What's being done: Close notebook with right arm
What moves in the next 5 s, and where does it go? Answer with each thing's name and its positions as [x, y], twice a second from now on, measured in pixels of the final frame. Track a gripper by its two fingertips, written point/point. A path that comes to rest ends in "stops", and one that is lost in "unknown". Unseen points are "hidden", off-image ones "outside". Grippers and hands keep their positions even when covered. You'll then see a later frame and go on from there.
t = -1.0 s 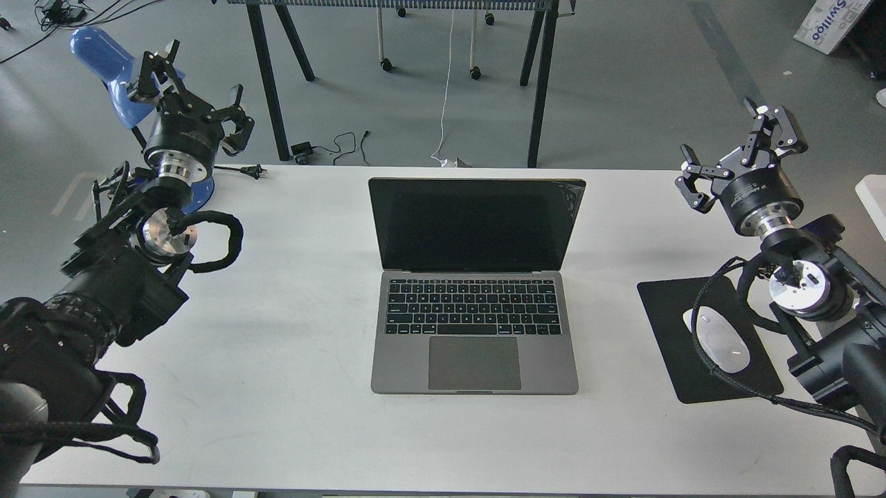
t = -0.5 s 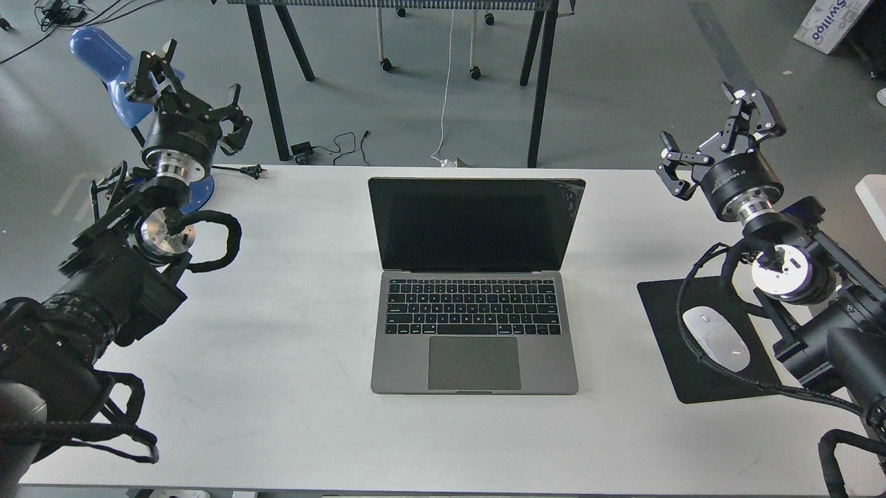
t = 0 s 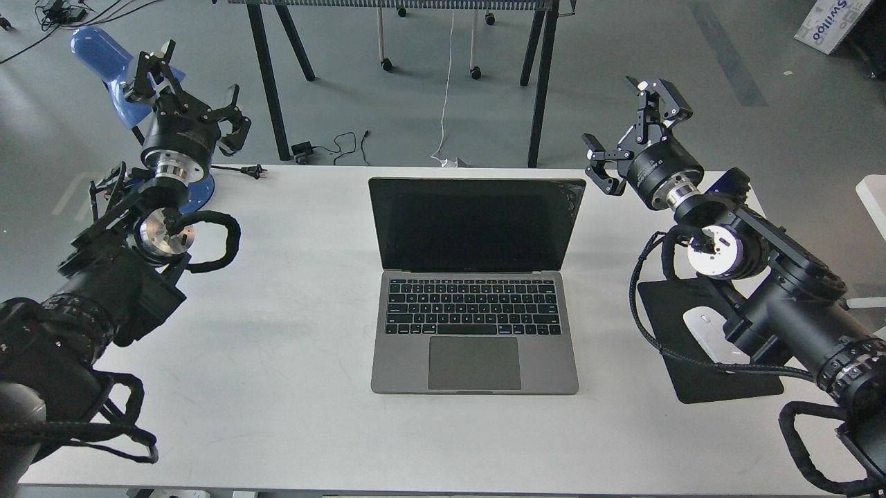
grey laptop: [475, 284] [475, 284] [475, 284] [475, 287] [475, 302] [475, 322] [475, 329] stops
robot's right gripper: [628, 83]/[588, 134] [616, 47]/[574, 103] [600, 52]/[560, 107] [589, 74]/[552, 128] [567, 111]/[536, 165] [555, 155]/[527, 209] [538, 209]/[517, 261] [533, 257]/[521, 307] [521, 259]/[511, 309] [615, 129]/[579, 181] [743, 69]/[676, 109]

